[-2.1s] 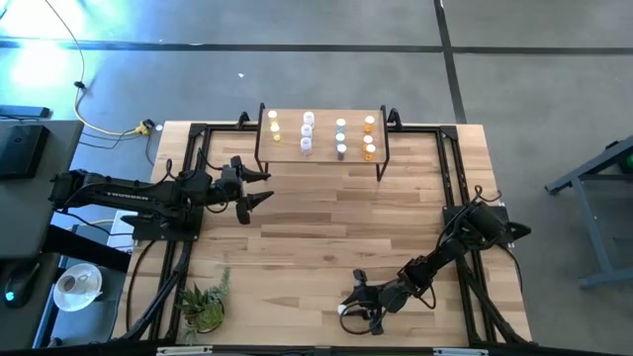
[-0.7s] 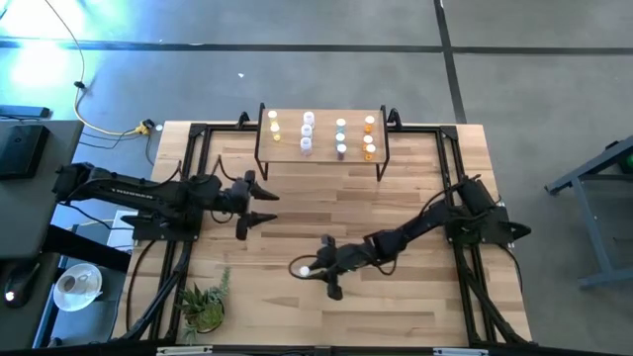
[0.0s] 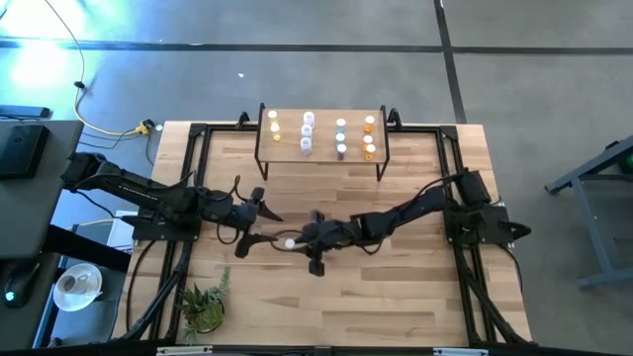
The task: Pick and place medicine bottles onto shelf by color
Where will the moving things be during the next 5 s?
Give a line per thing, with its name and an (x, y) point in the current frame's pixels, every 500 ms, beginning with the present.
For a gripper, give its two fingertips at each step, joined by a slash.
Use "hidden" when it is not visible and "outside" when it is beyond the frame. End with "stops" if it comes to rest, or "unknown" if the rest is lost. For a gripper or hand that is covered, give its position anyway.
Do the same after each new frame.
yellow medicine bottle with white cap: (290, 245) (286, 238) (284, 231) (282, 229) (282, 227) (282, 226) (282, 226) (282, 225) (283, 217) (284, 202) (276, 155)
robot's left gripper: (283, 222)/(279, 239) (283, 221)/(279, 239) (284, 220)/(280, 238) (285, 217)/(282, 235) (286, 214)/(283, 231) (285, 218)/(283, 229) (285, 220)/(283, 229) (285, 221)/(283, 229) (285, 220)/(283, 229) (286, 198)/(287, 206) (276, 151)/(280, 157)
robot's right gripper: (292, 250)/(292, 245) (287, 241)/(287, 236) (284, 235)/(284, 230) (282, 234)/(282, 228) (281, 233)/(281, 227) (281, 232)/(281, 227) (281, 231)/(282, 226) (281, 231)/(282, 225) (283, 232)/(284, 221) (300, 237)/(299, 225) (324, 219)/(323, 206)

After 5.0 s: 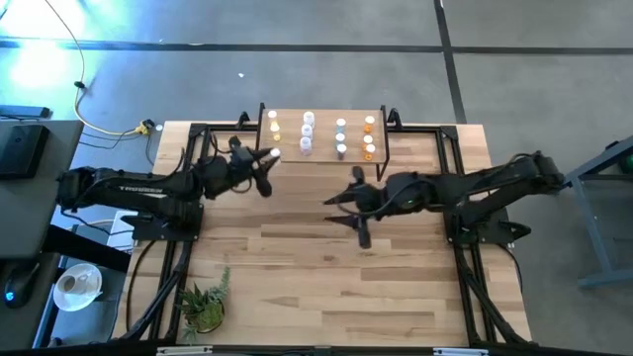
yellow medicine bottle with white cap: (276, 155) (277, 143) stops
robot's left gripper: (276, 151)/(280, 157) (275, 136)/(280, 141) (273, 136)/(279, 140) (272, 136)/(278, 140) (272, 136)/(278, 140) (272, 136)/(278, 140) (271, 136)/(279, 141) (270, 135)/(280, 141) (266, 130)/(276, 136) (257, 130)/(266, 137) (254, 168)/(257, 179)
robot's right gripper: (324, 219)/(323, 206) (336, 214)/(335, 200) (336, 214)/(335, 201) (336, 215)/(335, 201) (336, 215)/(335, 201) (336, 215)/(335, 201) (336, 215)/(335, 201) (337, 215)/(336, 201) (337, 215)/(336, 201) (352, 210)/(351, 196) (372, 228)/(371, 215)

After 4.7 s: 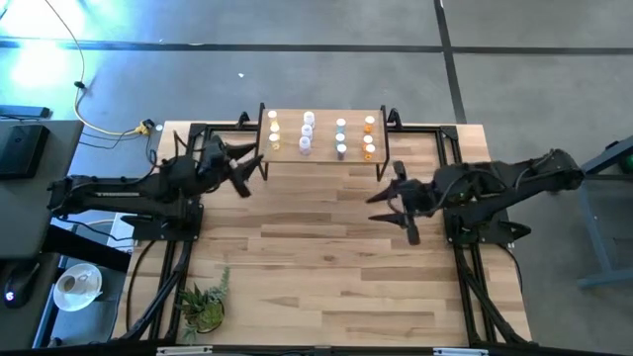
robot's left gripper: (258, 143)/(264, 153) (252, 185)/(253, 198) (254, 203)/(253, 215) (255, 205)/(255, 217) (249, 182)/(254, 194) (249, 180)/(254, 192) (243, 171)/(250, 182) stops
robot's right gripper: (367, 216)/(364, 202) (375, 230)/(374, 217) (390, 224)/(388, 212) (394, 221)/(393, 210) (399, 213)/(399, 202) (400, 199)/(403, 190) (402, 192)/(407, 183) stops

